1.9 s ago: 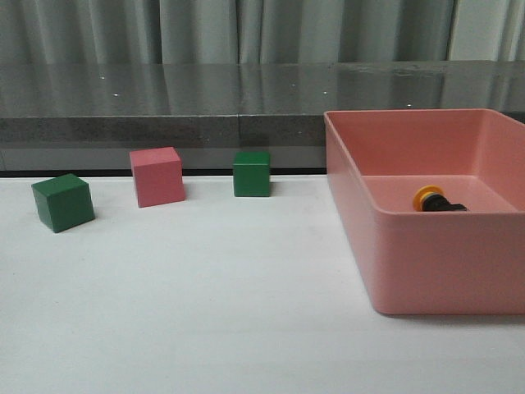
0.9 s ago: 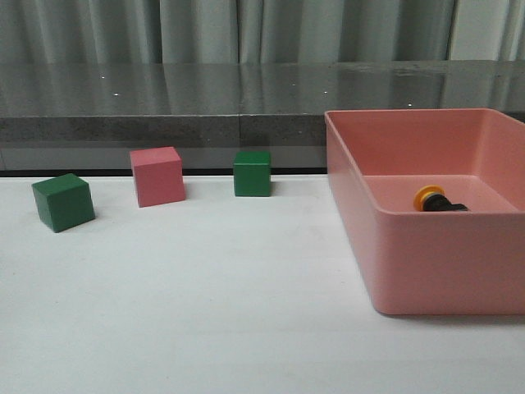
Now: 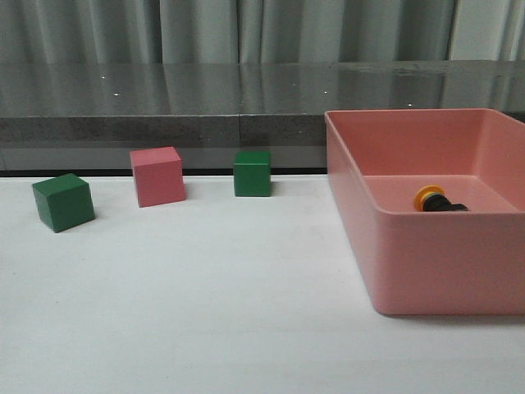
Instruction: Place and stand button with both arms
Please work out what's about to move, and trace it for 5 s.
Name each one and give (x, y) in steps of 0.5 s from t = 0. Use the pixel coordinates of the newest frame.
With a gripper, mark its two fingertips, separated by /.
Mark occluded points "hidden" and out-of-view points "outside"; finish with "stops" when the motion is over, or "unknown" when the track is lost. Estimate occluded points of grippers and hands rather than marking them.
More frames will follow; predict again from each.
yellow-capped push button: (443, 209) (443, 209) (443, 209) (443, 210) (418, 147) (323, 88) (231, 199) (217, 230) (221, 243) stops
robot's right gripper: outside (495, 79)/outside (449, 196)/(490, 195) (440, 235)/(484, 232) (438, 181)/(470, 180) (305, 64)/(325, 54) (240, 218)/(243, 195) (226, 250)/(226, 225) (227, 262)/(227, 228) (223, 193)/(231, 161) outside

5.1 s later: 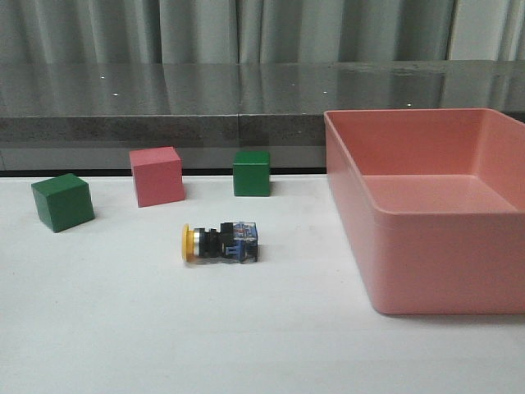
robot's left gripper: outside outside outside outside outside outside outside outside (29, 33)/(74, 45) (54, 82)/(90, 102) (116, 64)/(125, 82)

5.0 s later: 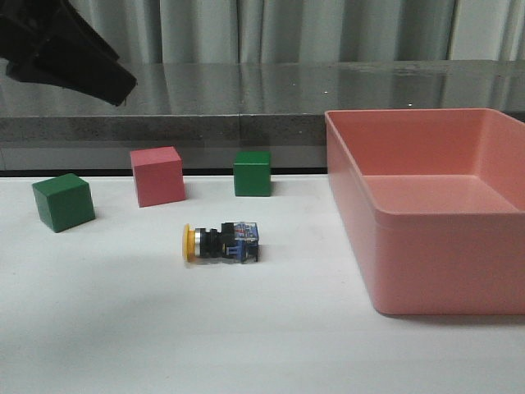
yellow-capped push button: (221, 243) (221, 243) (221, 243) (221, 243) (221, 243) (223, 244) (176, 142) (167, 131) (121, 195) (126, 219) (127, 231)
robot's left gripper: (116, 64)/(125, 82) (141, 144)/(146, 156) (166, 169)/(166, 189) (203, 199)/(204, 227) (204, 234)/(209, 258) (210, 238)/(212, 252) (162, 131)/(163, 146) (147, 106)/(143, 122) (114, 169)/(108, 187) (122, 189)/(115, 208) (128, 206)/(120, 225)

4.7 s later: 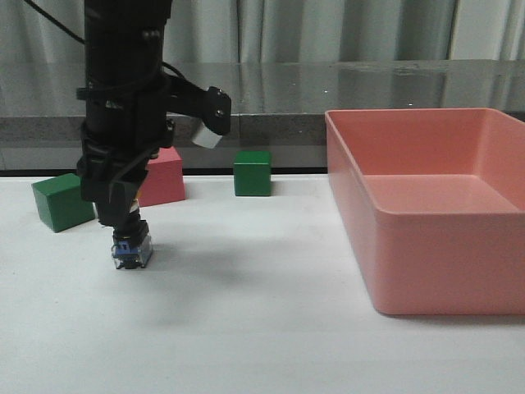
yellow-capped push button: (128, 228) (127, 233) (126, 237) stops
robot's left gripper: (125, 204)/(118, 223) (124, 207)/(115, 227) (135, 185)/(124, 218) (141, 111)/(138, 140) outside outside stops

